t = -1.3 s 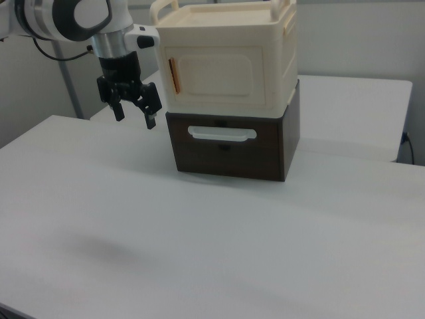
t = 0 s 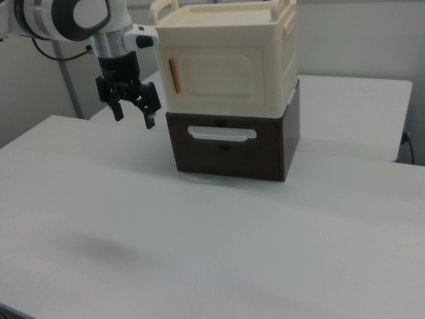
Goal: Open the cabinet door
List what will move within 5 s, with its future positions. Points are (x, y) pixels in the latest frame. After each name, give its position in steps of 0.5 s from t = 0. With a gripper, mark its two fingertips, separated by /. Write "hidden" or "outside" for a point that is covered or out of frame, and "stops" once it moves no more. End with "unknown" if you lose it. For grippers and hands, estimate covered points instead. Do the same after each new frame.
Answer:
gripper: (151, 127)/(122, 120) (153, 125)/(121, 120) (160, 111)/(128, 108) (162, 85)/(144, 82) (175, 73)/(161, 71) (183, 74)/(169, 72) (179, 68)/(165, 66) (179, 65)/(166, 63) (174, 65)/(170, 64) stops

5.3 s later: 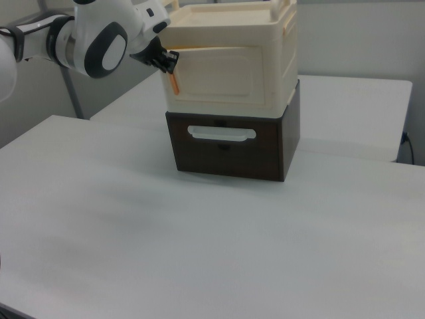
cream cabinet door with orange handle: (215, 76) (216, 78) (220, 82) (228, 87) (236, 93) (243, 96) (250, 97) stops
gripper: (172, 71)/(167, 70) (171, 73)/(167, 72) (176, 84)/(170, 84) (204, 105)/(175, 98) (235, 122)/(201, 111) (257, 130)/(223, 117) (254, 127)/(217, 117) (202, 115)/(169, 103) (152, 111)/(124, 99) (149, 121)/(122, 112) (156, 120)/(127, 114)

